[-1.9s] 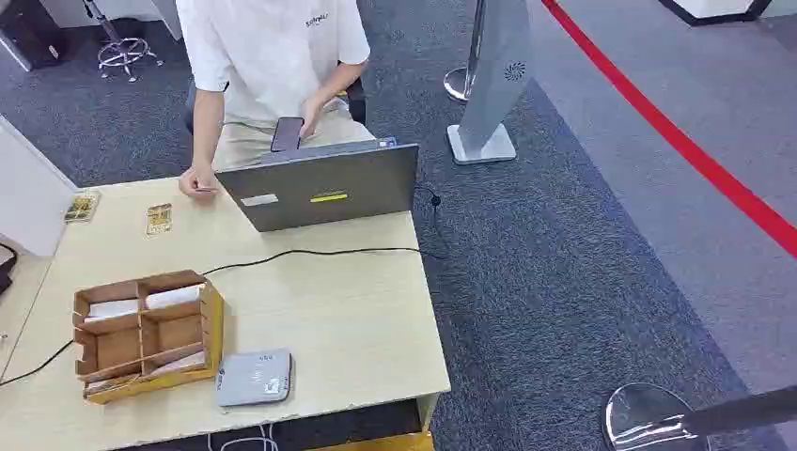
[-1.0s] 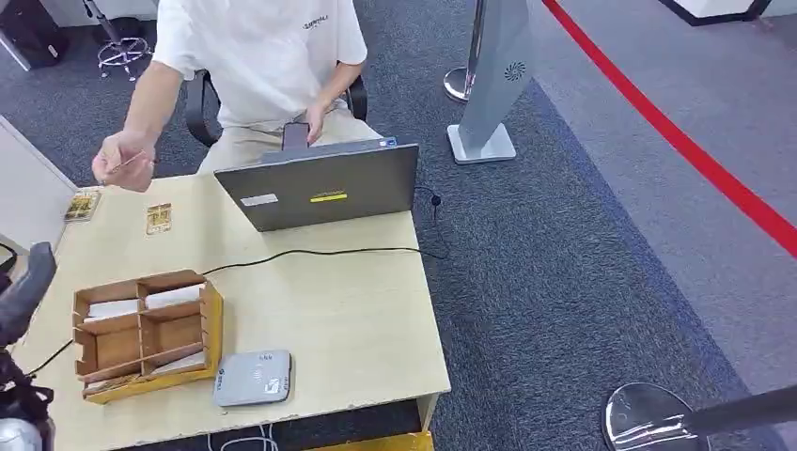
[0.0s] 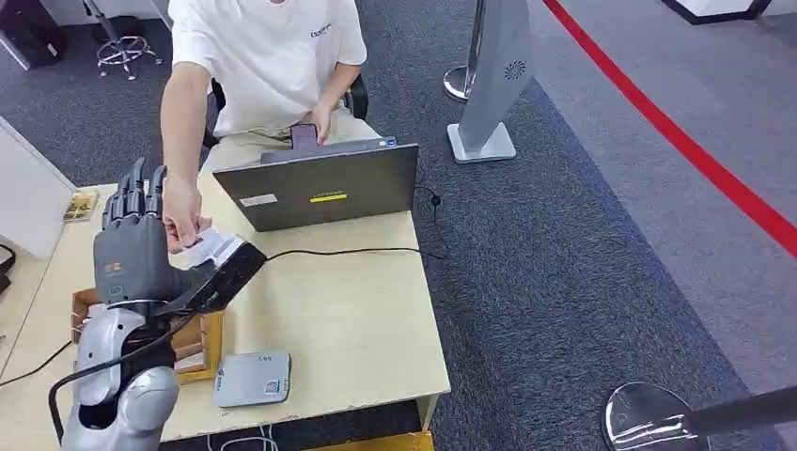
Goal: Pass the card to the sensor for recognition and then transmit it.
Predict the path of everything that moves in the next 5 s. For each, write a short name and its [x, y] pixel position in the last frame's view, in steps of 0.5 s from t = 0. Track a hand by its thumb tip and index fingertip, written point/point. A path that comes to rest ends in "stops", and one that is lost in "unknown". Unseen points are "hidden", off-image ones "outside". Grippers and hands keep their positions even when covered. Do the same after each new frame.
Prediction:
white card: [207, 247] [196, 234] [214, 265] [233, 297] hidden hidden hidden hidden hidden [199, 243] [156, 207]
yellow card: hidden hidden hidden [157, 209] [142, 293] hidden [168, 371] [170, 371] [172, 370] hidden [172, 370]
robot hand: [214, 264]/[162, 166] [203, 234]/[198, 223] [227, 265]/[223, 254] [251, 295]/[249, 284] [266, 345]/[264, 331] [247, 360]/[246, 345] [240, 368]/[239, 353] [242, 374]/[242, 359] [235, 348]/[234, 334] [199, 251]/[194, 235] [157, 218]/[149, 198]
human hand on the left: [189, 242]/[178, 248] [191, 233]/[183, 245] [177, 218]/[163, 231] [163, 204]/[142, 216] [148, 284]/[130, 294] [166, 355]/[154, 377] [137, 378]/[116, 412] [117, 338]/[98, 370] [143, 250]/[149, 275] [146, 202]/[160, 238] [139, 196]/[149, 207]
human hand on the right: [321, 138]/[311, 148] [321, 140]/[311, 148] [317, 142]/[308, 151] [313, 145]/[304, 153] [307, 146]/[299, 154] [307, 148]/[300, 156] [308, 148]/[300, 157] [305, 146]/[298, 155] [308, 145]/[299, 154] [307, 143]/[298, 152] [314, 140]/[305, 150]

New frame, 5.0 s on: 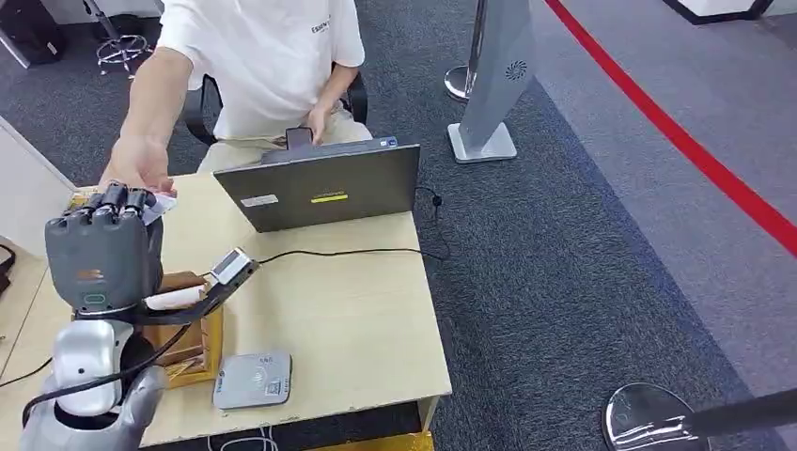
white card: [156, 207] [189, 203] [199, 199] stops
black smartphone: [299, 145] [290, 138] [309, 118] [305, 111] [268, 130] [252, 138] stops
robot hand: [157, 218]/[149, 198] [196, 252]/[187, 168] [240, 295]/[248, 216] [214, 409]/[214, 330] [199, 447]/[194, 364] [185, 438]/[179, 359] [160, 430]/[145, 353] [152, 425]/[134, 354] [173, 408]/[157, 340] [188, 390]/[171, 325] [186, 382]/[166, 317]
human hand on the left: [139, 196]/[149, 207] [191, 187]/[179, 203] [209, 182]/[193, 199] [270, 124]/[271, 134] [256, 123]/[260, 137] [243, 128]/[247, 143] stops
human hand on the right: [314, 140]/[305, 150] [306, 135]/[298, 145] [323, 117]/[311, 126] [317, 110]/[305, 120] [276, 54]/[271, 61] outside outside [275, 2]/[285, 0] outside outside outside

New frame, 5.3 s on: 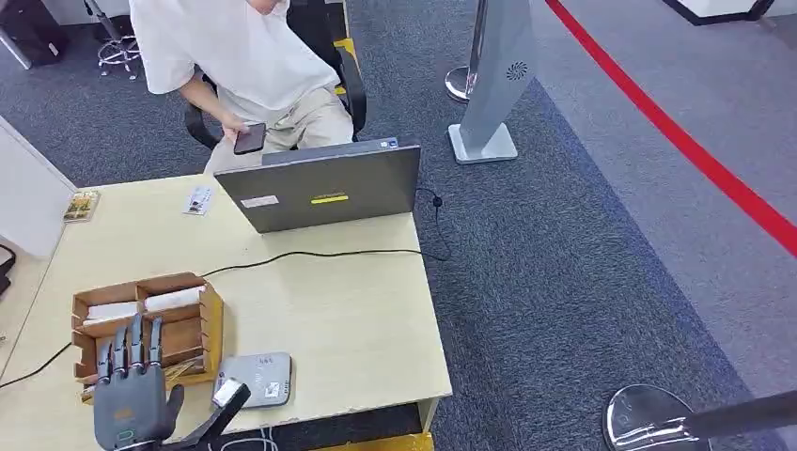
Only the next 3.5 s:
yellow card: [172, 370] [172, 370] [169, 368] [167, 366] [185, 352] [208, 335] [138, 229] [83, 202]
black smartphone: [250, 138] [248, 138] [246, 140] [244, 142] [243, 143] [242, 143] [238, 146] [233, 148]
robot hand: [178, 385]/[158, 319] [177, 385]/[156, 318] [173, 379]/[161, 338] [169, 373]/[166, 359] [183, 360]/[182, 344] [201, 344]/[202, 326] [127, 249]/[126, 228] [77, 214]/[70, 189]
human hand on the left: [247, 128]/[243, 143] [242, 132]/[239, 146] [239, 133]/[237, 147] [237, 135]/[235, 148] [234, 135]/[234, 149] [233, 136]/[232, 150] [230, 138]/[228, 151] [223, 141]/[223, 153]
human hand on the right: outside outside outside outside outside [191, 4]/[173, 1] [191, 191]/[148, 208] [87, 187]/[72, 181]

